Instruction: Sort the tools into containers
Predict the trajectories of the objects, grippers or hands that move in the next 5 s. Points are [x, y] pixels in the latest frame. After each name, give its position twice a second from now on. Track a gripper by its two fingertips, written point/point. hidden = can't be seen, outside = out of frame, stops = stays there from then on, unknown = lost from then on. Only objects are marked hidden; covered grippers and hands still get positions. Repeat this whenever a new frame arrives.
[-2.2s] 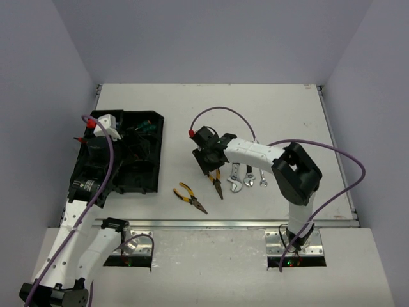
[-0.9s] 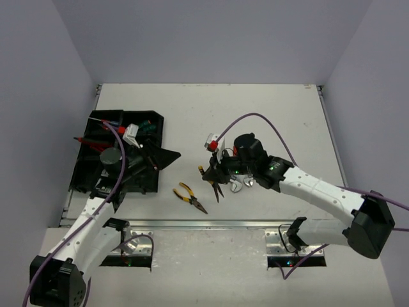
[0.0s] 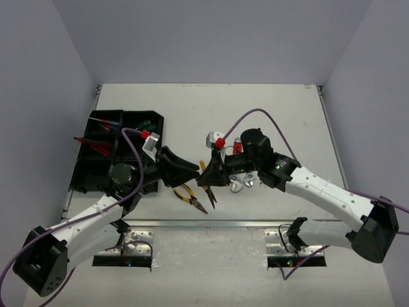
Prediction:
yellow-handled long-nose pliers: [206, 184] [205, 181] [184, 161] [153, 137] [145, 141] [140, 144] [140, 145] [139, 146] stops
yellow-handled long-nose pliers: [190, 198] [190, 198] [190, 198] [190, 198] [190, 198] [190, 198] [190, 198] [190, 198] [193, 198] [200, 187] [204, 171]
robot's left gripper: [198, 165]/[199, 170] [201, 169]/[201, 170] [197, 150]/[197, 150] [146, 121]/[147, 120] [139, 126]/[140, 125] [130, 129]/[131, 128] [123, 131]/[137, 119] [118, 133]/[138, 128] [128, 147]/[147, 144] [144, 151]/[160, 150] [185, 159]/[194, 165]
robot's right gripper: [198, 183]/[198, 182] [197, 181]/[197, 180] [196, 179]/[203, 160] [213, 167]/[229, 149] [217, 171]/[232, 154] [217, 174]/[232, 157] [211, 180]/[225, 164] [191, 193]/[199, 185] [188, 185]/[188, 185] [200, 173]/[200, 173] [208, 155]/[208, 155]

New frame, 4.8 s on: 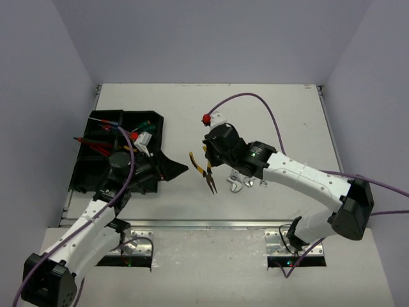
yellow-handled long-nose pliers: [204, 170] [203, 173] [180, 159] [144, 134] [133, 143] [131, 146] stops
robot's left gripper: [176, 163]/[186, 167] [192, 159]/[199, 162] [195, 153]/[196, 153] [139, 121]/[141, 120] [112, 130]/[113, 129] [113, 135]/[117, 131] [106, 125]/[124, 110] [120, 149]/[142, 143] [132, 150]/[153, 148] stops
robot's right gripper: [208, 155]/[208, 155] [205, 158]/[205, 158] [200, 158]/[221, 151] [227, 149]/[249, 145] [231, 157]/[253, 152] [230, 159]/[252, 154] [228, 156]/[250, 153] [250, 158]/[270, 158] [263, 173]/[272, 173] [260, 174]/[266, 174] [260, 171]/[262, 171]

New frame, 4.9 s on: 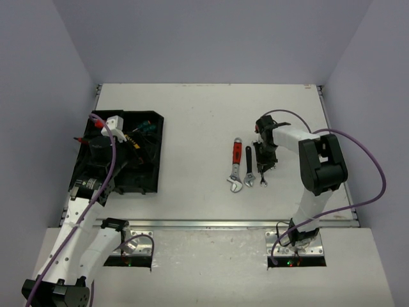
silver open-end wrench: [259, 164] [259, 164] [256, 161] [228, 165] [212, 167] [201, 159] [121, 157] [82, 171] hidden hidden hidden
robot's left gripper: [134, 150]/[155, 148] [136, 151]/[157, 149] [153, 153]/[170, 153] [190, 155]/[201, 155] [201, 152]/[211, 150] [208, 152]/[208, 152] [93, 144]/[93, 144] [67, 173]/[67, 173] [72, 179]/[83, 159] [92, 154]/[107, 136] [121, 147]/[141, 140]
robot's right gripper: [260, 171]/[263, 171] [261, 171]/[261, 171] [260, 165]/[260, 165] [225, 166]/[226, 166] [211, 167]/[211, 167] [207, 168]/[210, 166] [234, 153]/[256, 150] [240, 162]/[262, 159] [236, 165]/[257, 161] [246, 159]/[266, 157] [256, 159]/[270, 156]

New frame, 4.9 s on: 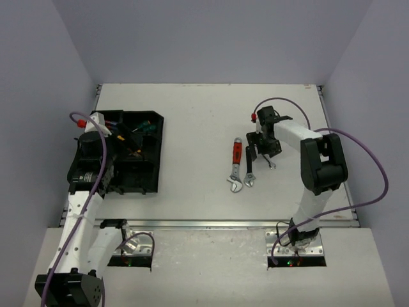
small silver open-end wrench: [267, 155] [267, 155] [265, 159] [265, 158] [230, 157] [206, 159] [198, 159] [166, 163] [124, 168] [89, 172] hidden
robot's left gripper: [118, 147]/[138, 139] [126, 146]/[146, 140] [129, 146]/[148, 140] [138, 146]/[156, 142] [170, 149]/[183, 147] [185, 148]/[196, 143] [198, 147]/[198, 147] [101, 134]/[101, 134] [66, 169]/[67, 169] [70, 180]/[82, 163] [93, 150]/[108, 132]
robot's right gripper: [255, 159]/[270, 156] [263, 155]/[269, 154] [265, 156]/[265, 156] [266, 158]/[266, 158] [232, 158]/[232, 158] [204, 160]/[204, 160] [197, 160]/[197, 160] [214, 155]/[235, 146] [229, 173]/[249, 165] [226, 173]/[245, 165] [227, 166]/[248, 163]

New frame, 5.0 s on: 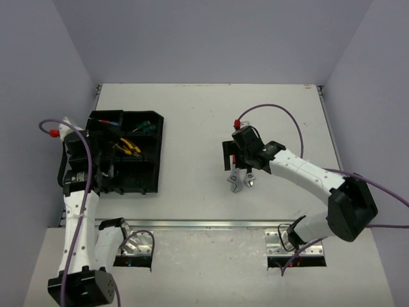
black-handled adjustable wrench: [249, 167] [249, 167] [249, 166] [250, 170] [247, 165] [230, 165] [220, 168] [183, 158] [142, 146] [138, 161] [140, 172]
robot's left gripper: [100, 149]/[116, 133] [128, 152]/[148, 146] [134, 152]/[154, 148] [135, 151]/[155, 148] [157, 156]/[173, 154] [199, 150]/[211, 153] [218, 147]/[224, 148] [205, 141]/[206, 141] [135, 120]/[135, 120] [116, 131]/[117, 131] [138, 137]/[138, 138]
robot's right gripper: [227, 165]/[249, 162] [245, 162]/[257, 161] [247, 166]/[250, 166] [248, 167]/[251, 167] [249, 164]/[252, 164] [228, 165]/[230, 164] [218, 167]/[220, 166] [210, 165]/[228, 156] [223, 165]/[243, 157] [230, 168]/[250, 158] [232, 168]/[252, 158]

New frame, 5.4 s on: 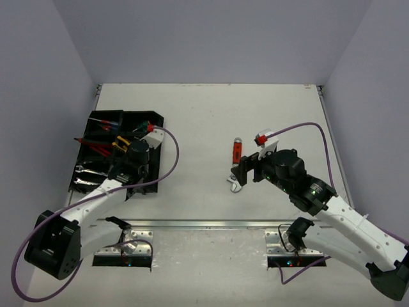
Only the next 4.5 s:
red-handled adjustable wrench: [236, 166] [236, 166] [236, 166] [236, 166] [236, 166] [234, 166] [233, 166] [233, 168] [235, 175] [235, 179]
robot's left gripper: [135, 144]/[135, 145] [119, 142]/[141, 151] [115, 125]/[142, 125] [125, 145]/[148, 138] [127, 144]/[151, 136] [127, 157]/[151, 153] [128, 156]/[152, 153] [130, 156]/[153, 153] [132, 155]/[155, 152] [135, 155]/[158, 153]
robot's right gripper: [232, 168]/[252, 158] [232, 168]/[252, 158] [231, 170]/[251, 164] [230, 164]/[252, 163] [228, 161]/[250, 161] [231, 169]/[240, 169] [230, 169]/[237, 170] [232, 171]/[235, 171] [235, 182]/[238, 182] [235, 182]/[237, 181]

